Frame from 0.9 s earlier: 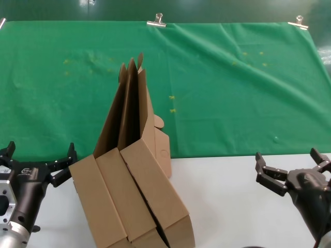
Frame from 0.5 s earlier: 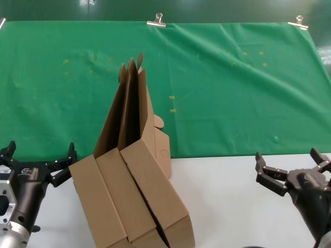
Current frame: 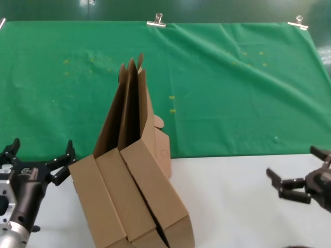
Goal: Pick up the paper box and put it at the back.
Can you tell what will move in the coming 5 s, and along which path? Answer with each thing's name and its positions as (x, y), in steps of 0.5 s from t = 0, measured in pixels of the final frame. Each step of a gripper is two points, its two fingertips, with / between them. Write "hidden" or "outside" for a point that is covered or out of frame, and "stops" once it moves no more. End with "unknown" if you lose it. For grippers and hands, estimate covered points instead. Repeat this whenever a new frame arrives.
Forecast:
brown cardboard box: (155, 160) (155, 160) (155, 160) (155, 160) (155, 159) (157, 155) (189, 137) (284, 56) (261, 23) (259, 78) (257, 84)
left gripper: (17, 139)/(70, 141) (27, 137)/(62, 138) (38, 134)/(54, 135) (43, 133)/(50, 133) (44, 133)/(49, 133) (44, 133)/(49, 133) (44, 133)/(49, 133) (43, 133)/(50, 133) (37, 133)/(55, 134) (25, 135)/(65, 136) (16, 139)/(70, 141)
right gripper: (268, 170)/(312, 148) (242, 202)/(270, 168) (216, 235)/(229, 188) (197, 246)/(204, 204) (182, 242)/(189, 219) (182, 239)/(185, 235) (204, 221)/(206, 219) (258, 111)/(261, 109) (249, 77)/(251, 75) (269, 119)/(271, 117) (268, 128)/(269, 126)

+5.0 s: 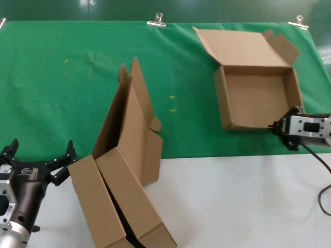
brown cardboard box: (257, 84) (255, 87) (253, 90) stops
right gripper: (268, 128)/(269, 126) (257, 124)/(270, 112) (245, 120)/(272, 98) (249, 146)/(287, 136) (254, 169)/(297, 170) (254, 171)/(297, 171) (254, 165)/(301, 166) (255, 161)/(304, 160) (255, 159)/(307, 156) (256, 157)/(310, 153) (257, 157)/(312, 152)

